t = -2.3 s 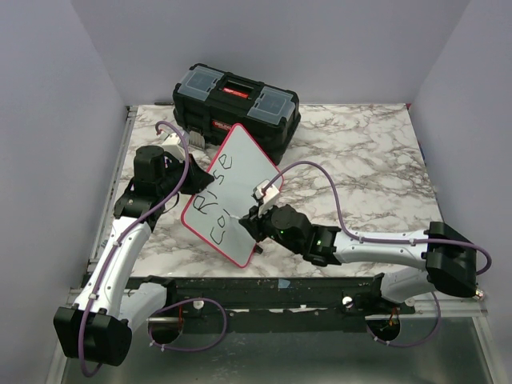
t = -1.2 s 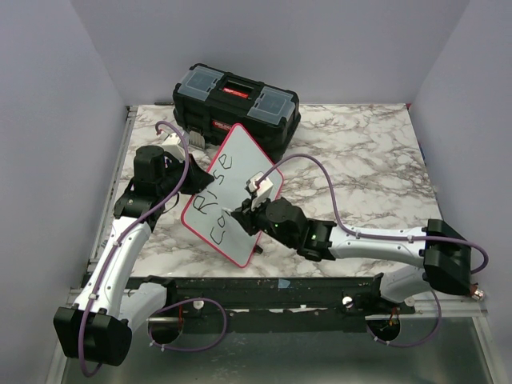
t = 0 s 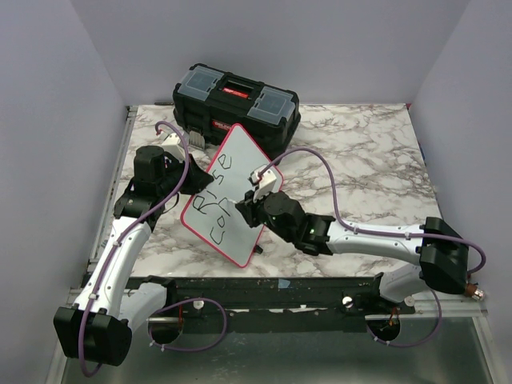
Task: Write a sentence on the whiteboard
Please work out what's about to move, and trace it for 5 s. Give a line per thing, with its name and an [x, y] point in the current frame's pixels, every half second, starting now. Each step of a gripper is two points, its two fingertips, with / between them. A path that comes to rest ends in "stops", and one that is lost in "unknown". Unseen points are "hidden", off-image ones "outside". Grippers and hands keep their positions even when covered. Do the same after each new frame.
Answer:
white marker pen: [238, 205] [244, 212] [250, 217] [255, 210] [268, 192] [267, 193] [263, 194] [258, 194] [251, 188] [245, 183] [244, 189]
robot's right gripper: [236, 204]/[238, 203] [242, 210]/[244, 209] [250, 215]/[252, 214] [255, 208]/[256, 207] [268, 190]/[270, 189] [267, 191]/[269, 190] [261, 194]/[262, 193] [258, 194]/[259, 193] [250, 184]/[251, 183] [244, 182]/[245, 181] [243, 189]/[244, 188]

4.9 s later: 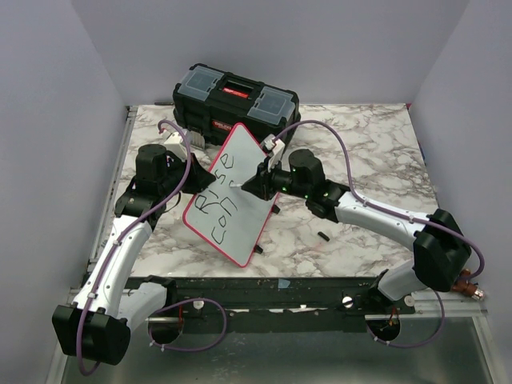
white marker pen: [243, 186] [248, 194] [249, 186] [245, 179] [248, 184] [254, 194] [258, 196] [260, 188] [255, 181] [250, 178] [252, 182]
robot's right gripper: [243, 186]/[244, 185] [248, 194]/[249, 193] [248, 185]/[249, 184] [244, 179]/[245, 178] [247, 184]/[248, 183] [254, 195]/[255, 194] [259, 201]/[261, 200] [262, 192]/[263, 191] [252, 179]/[253, 178] [249, 177]/[251, 177] [253, 186]/[254, 185]

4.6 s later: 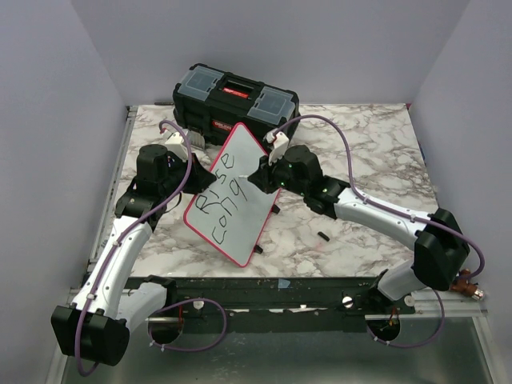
white marker pen: [250, 178] [253, 183] [254, 182] [253, 174] [253, 173] [255, 177] [258, 176] [259, 173] [259, 170] [259, 165] [257, 163]
robot's right gripper: [249, 178]/[250, 177] [254, 187]/[255, 186] [254, 182]/[255, 181] [253, 175]/[254, 174] [250, 171]/[251, 170] [254, 178]/[255, 177] [259, 180]/[260, 179] [259, 172]/[260, 172] [257, 169]/[259, 168] [258, 166]/[260, 166] [255, 163]/[257, 163]

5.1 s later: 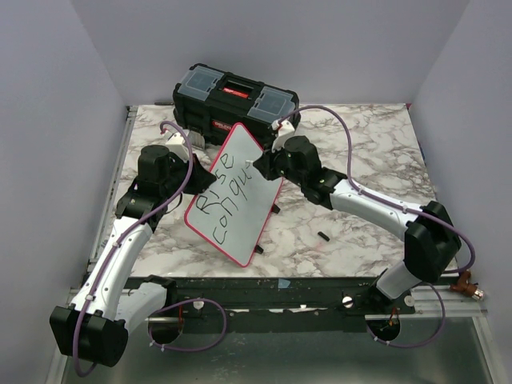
white marker pen: [256, 163] [257, 171] [259, 175] [261, 173] [262, 167] [263, 159] [264, 152] [261, 153] [262, 158] [265, 163] [266, 165]
robot's right gripper: [254, 163]/[256, 163] [255, 170]/[257, 170] [258, 176]/[260, 175] [260, 174]/[261, 174] [261, 168]/[263, 167] [266, 165]/[267, 164] [264, 151]/[265, 151] [260, 153]/[262, 152] [260, 157]/[262, 156] [263, 164]/[265, 163] [264, 166]/[266, 165]

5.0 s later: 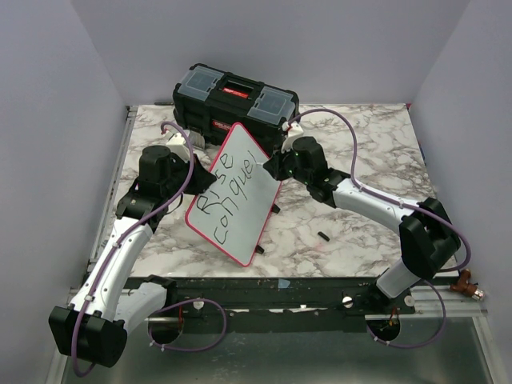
white marker pen: [266, 165] [263, 160] [260, 153] [259, 149] [265, 140] [277, 149] [283, 169] [274, 197] [264, 220] [258, 228] [250, 224]
robot's right gripper: [264, 166]/[266, 165] [262, 160]/[263, 160] [258, 153]/[260, 152] [256, 149]/[258, 148] [263, 143]/[264, 142] [279, 145]/[280, 145] [286, 169]/[287, 168] [273, 195]/[274, 194] [264, 222]/[265, 221] [257, 227]/[258, 226] [249, 223]/[250, 222]

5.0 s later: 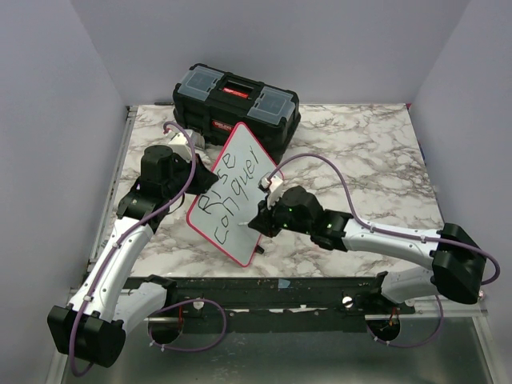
white marker pen: [250, 224] [247, 226] [246, 229] [249, 231] [254, 236] [262, 243] [263, 245] [260, 245] [258, 238] [255, 244] [251, 247]
robot's right gripper: [249, 223]/[250, 222] [246, 225]/[247, 223] [244, 228]/[245, 227] [248, 231]/[249, 230] [253, 233]/[254, 232] [262, 242]/[263, 241] [261, 244]/[262, 243] [258, 246]/[260, 244] [257, 235]/[258, 234] [254, 244]/[255, 242] [250, 245]/[251, 244]

